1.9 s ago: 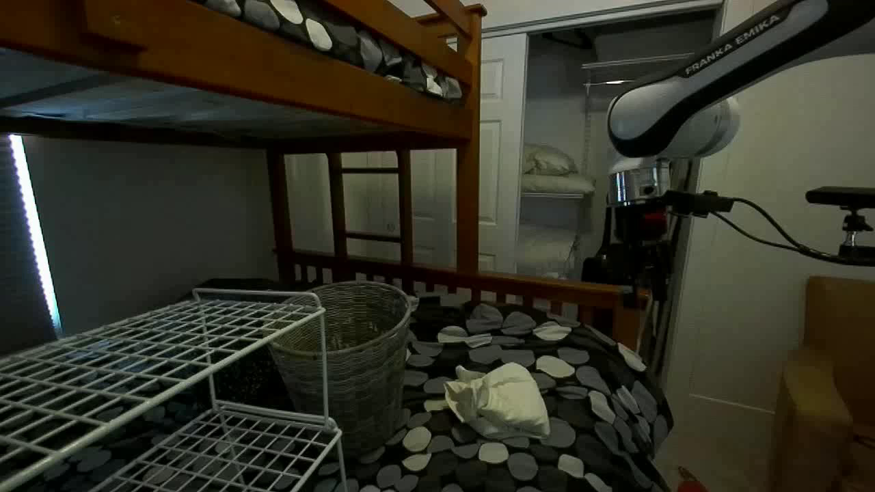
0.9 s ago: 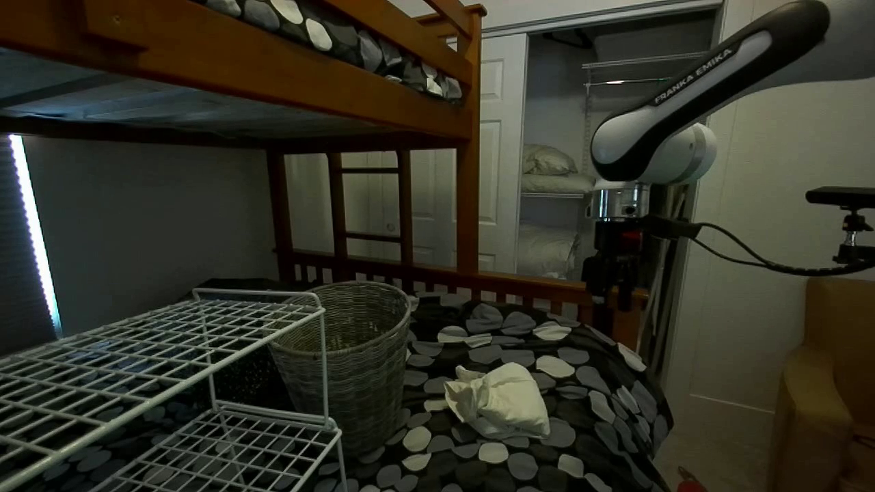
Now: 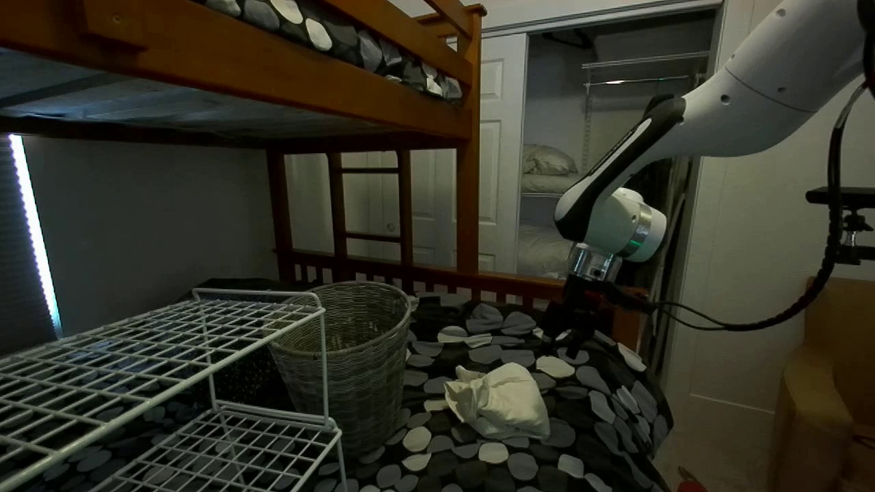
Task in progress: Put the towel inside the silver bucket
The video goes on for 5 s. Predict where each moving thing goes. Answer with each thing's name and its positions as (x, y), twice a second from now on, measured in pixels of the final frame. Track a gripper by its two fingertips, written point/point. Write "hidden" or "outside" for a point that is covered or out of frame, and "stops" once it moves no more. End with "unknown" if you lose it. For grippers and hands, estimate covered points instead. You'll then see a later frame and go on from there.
white towel: (499, 402) (499, 402) (499, 402) (499, 402) (499, 402) (496, 405) (490, 406) (485, 401) (478, 383) (467, 347) (463, 323)
gripper: (569, 358)/(546, 356) (561, 375)/(537, 368) (558, 375)/(535, 368) (552, 386)/(528, 379) (535, 395)/(513, 386) (519, 406)/(500, 391) (506, 408)/(493, 397) (495, 400)/(492, 398) (483, 375)/(480, 373) (473, 329)/(470, 328) (469, 292)/(466, 293)

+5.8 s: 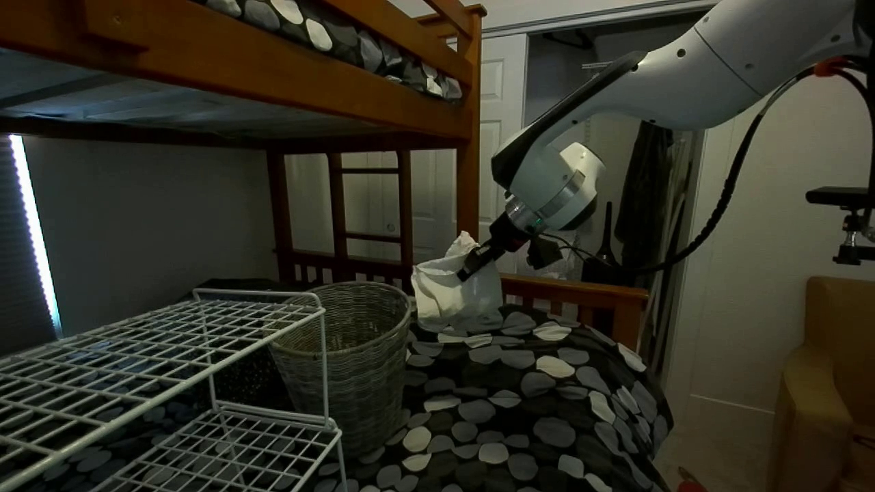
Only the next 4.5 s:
white towel: (457, 286) (418, 266) (380, 246) (363, 256) (359, 286) (357, 302) hidden hidden hidden hidden
gripper: (463, 277)/(461, 278) (444, 229)/(442, 232) (390, 211)/(388, 214) (372, 256)/(370, 259) (370, 283)/(369, 286) (366, 271)/(363, 285) (385, 269)/(380, 283) (414, 248)/(402, 255) (457, 230)/(434, 234) (462, 228)/(437, 231)

